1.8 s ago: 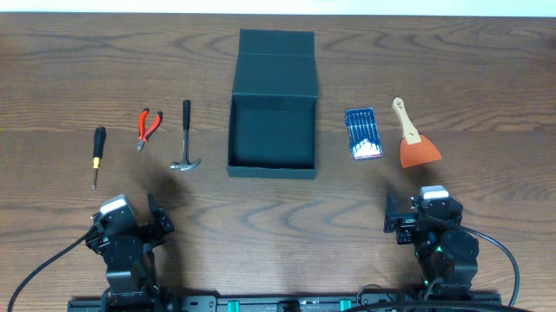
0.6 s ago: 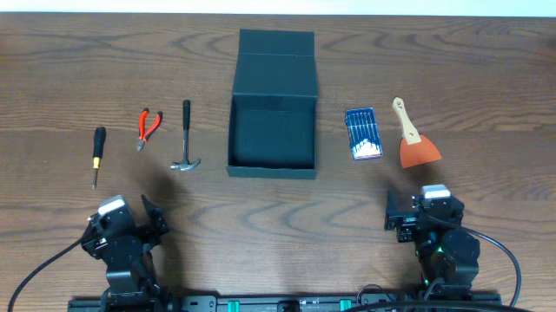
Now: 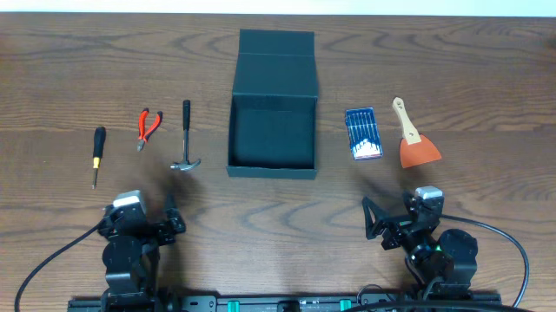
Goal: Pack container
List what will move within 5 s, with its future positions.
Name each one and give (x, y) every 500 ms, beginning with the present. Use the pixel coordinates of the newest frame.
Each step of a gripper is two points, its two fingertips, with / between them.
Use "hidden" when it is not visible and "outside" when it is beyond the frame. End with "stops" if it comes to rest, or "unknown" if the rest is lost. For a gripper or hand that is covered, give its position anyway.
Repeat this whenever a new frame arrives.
robot's left gripper: (123, 203)/(168, 192) (118, 177)/(167, 169) (127, 150)/(173, 140) (126, 155)/(170, 144) stops
robot's right gripper: (364, 199)/(401, 193) (386, 160)/(430, 161) (412, 105)/(460, 108) (415, 118)/(456, 117) (397, 131)/(432, 119) (395, 131)/(430, 122) (392, 129)/(424, 123) (389, 134)/(419, 129) (390, 136)/(419, 135) (392, 138)/(425, 138) (393, 140)/(426, 144)

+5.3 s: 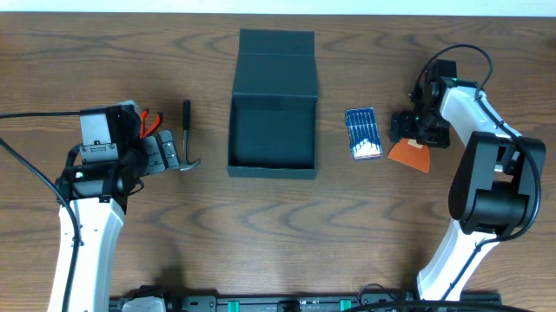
orange scraper with wooden handle: (417, 138) (418, 139) (418, 139) (418, 139) (419, 139) (419, 140) (407, 127) (374, 92) (319, 83) (274, 120) (275, 139)
robot's right gripper: (393, 140)/(426, 144) (393, 142)/(425, 147) (396, 132)/(428, 138) (400, 140)/(430, 152) (405, 133)/(434, 146) (410, 137)/(428, 145) (414, 139)/(425, 143) (411, 103)/(424, 104) (302, 87)/(310, 74) (269, 136)/(270, 123) (275, 144)/(274, 132)

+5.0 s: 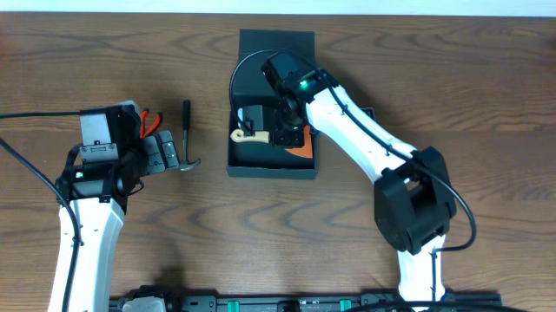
orange scraper with wooden handle: (275, 139) (277, 145) (276, 149) stops
blue precision screwdriver set: (363, 133) (363, 133) (363, 133) (363, 133) (363, 133) (361, 133) (359, 133) (356, 133) (354, 133) (352, 133) (359, 133)
robot's right gripper: (275, 144)/(274, 132) (277, 146)/(277, 130) (283, 139)/(285, 119) (382, 60)/(417, 51) (363, 128)/(398, 128) (350, 139)/(385, 133) (346, 137)/(380, 131) (340, 136)/(374, 130) (338, 136)/(372, 132) (333, 135)/(368, 131) (344, 137)/(376, 137)

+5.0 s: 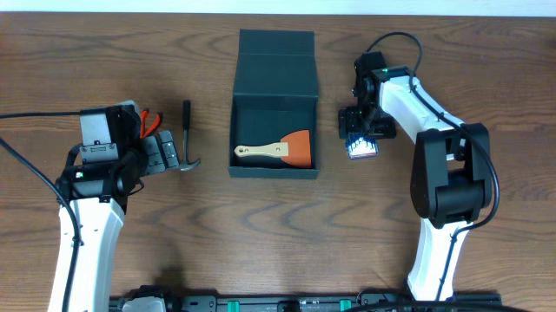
blue precision screwdriver set: (359, 133) (359, 133) (359, 133) (350, 113) (311, 87) (276, 134) (277, 131) stops
robot's left gripper: (126, 155)/(170, 145) (126, 155)/(170, 145) (126, 155)/(170, 145) (126, 155)/(170, 145) (126, 155)/(170, 145) (126, 155)/(170, 145) (126, 155)/(170, 145) (126, 155)/(170, 145) (128, 155)/(172, 145) (148, 176)/(189, 165) (139, 130)/(183, 125)
robot's right gripper: (344, 137)/(376, 137) (343, 137)/(376, 133) (348, 136)/(372, 133) (354, 115)/(380, 110) (290, 122)/(302, 93) (280, 148)/(277, 120) (279, 141)/(276, 115) (272, 129)/(278, 99) (372, 57)/(404, 48) (399, 71)/(433, 82) (394, 78)/(426, 93)

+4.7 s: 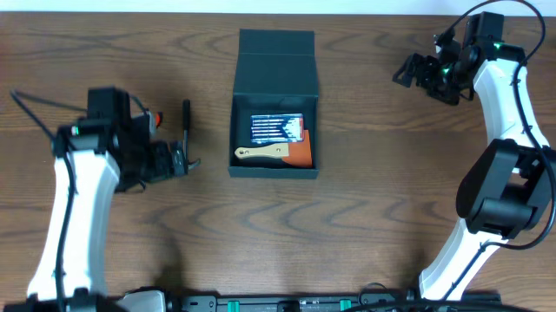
robot's left gripper: (141, 175)/(184, 165) (153, 119)/(196, 118) (165, 136)/(204, 139) (172, 125)/(201, 127) (171, 124)/(200, 125) (170, 136)/(198, 138) (176, 138)/(192, 139) (182, 138)/(186, 138) (184, 138)/(185, 138) (183, 141)/(184, 141) (180, 139)/(180, 139)
robot's right gripper: (394, 78)/(426, 92) (394, 79)/(425, 93) (393, 83)/(425, 99) (393, 85)/(424, 101) stops

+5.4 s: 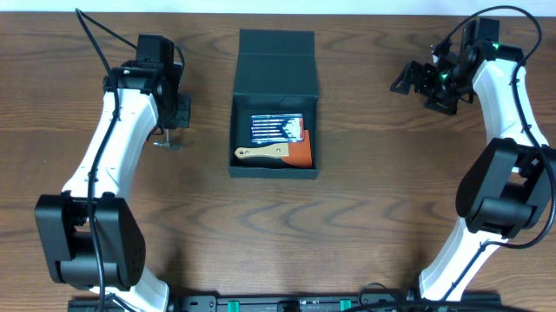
robot's left gripper: (168, 118)/(169, 118) (193, 110)/(194, 110) (242, 117)/(243, 118) (267, 129)/(268, 130) (271, 144)/(272, 144) (266, 123)/(276, 160) (260, 108)/(283, 144) (298, 134)/(298, 135) (302, 158)/(303, 159) (307, 164)/(308, 164) (308, 160)/(308, 161)

